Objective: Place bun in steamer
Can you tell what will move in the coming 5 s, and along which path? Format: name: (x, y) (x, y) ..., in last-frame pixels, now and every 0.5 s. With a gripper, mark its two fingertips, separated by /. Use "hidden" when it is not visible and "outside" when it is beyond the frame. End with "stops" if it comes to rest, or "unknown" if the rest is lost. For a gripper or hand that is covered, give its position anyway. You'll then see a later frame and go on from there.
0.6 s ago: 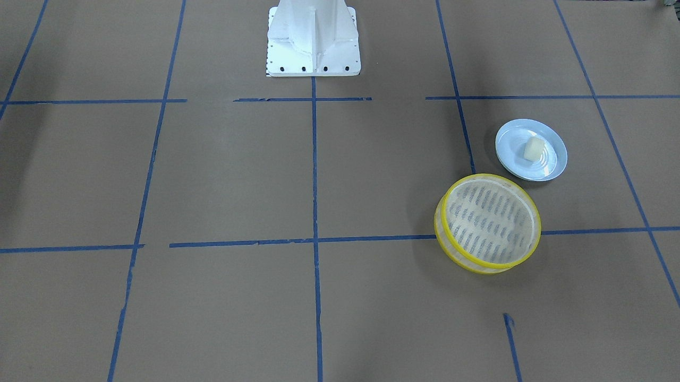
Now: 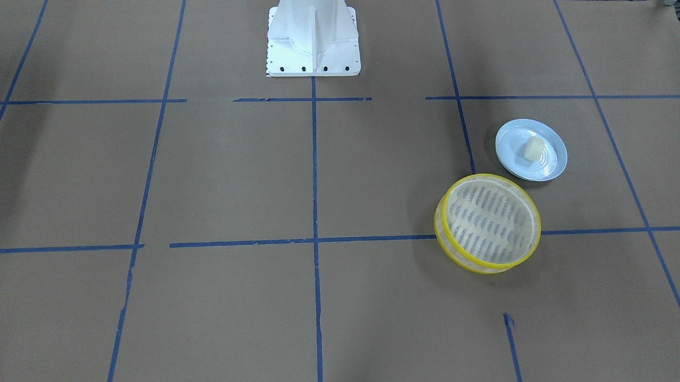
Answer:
white bun: (534, 149) (534, 149) (534, 149) (534, 149) (534, 149) (533, 149) (531, 150) (520, 165) (508, 180) (498, 195) (496, 205)
robot's left gripper: outside outside (660, 155)/(621, 144) (584, 159)/(550, 149) (553, 156)/(520, 148) (543, 155)/(514, 148) (536, 153)/(517, 148) (528, 151)/(519, 149) (514, 170)/(503, 168) (494, 206)/(482, 206) (494, 216)/(483, 217)

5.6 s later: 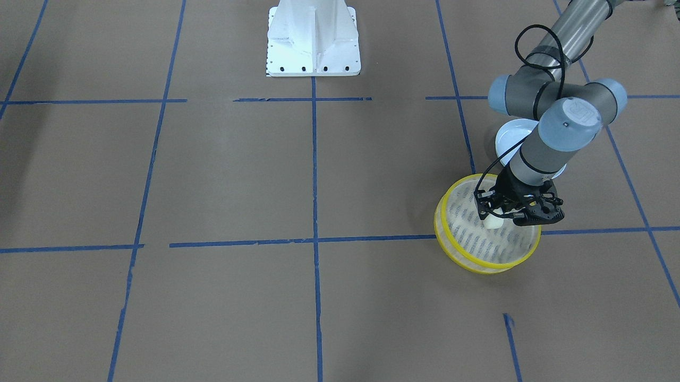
robot's left gripper: (495, 217)/(481, 218) (494, 215)/(478, 216) (499, 215)/(476, 216) (560, 221)/(522, 223) (677, 181)/(637, 177) outside outside outside outside outside outside

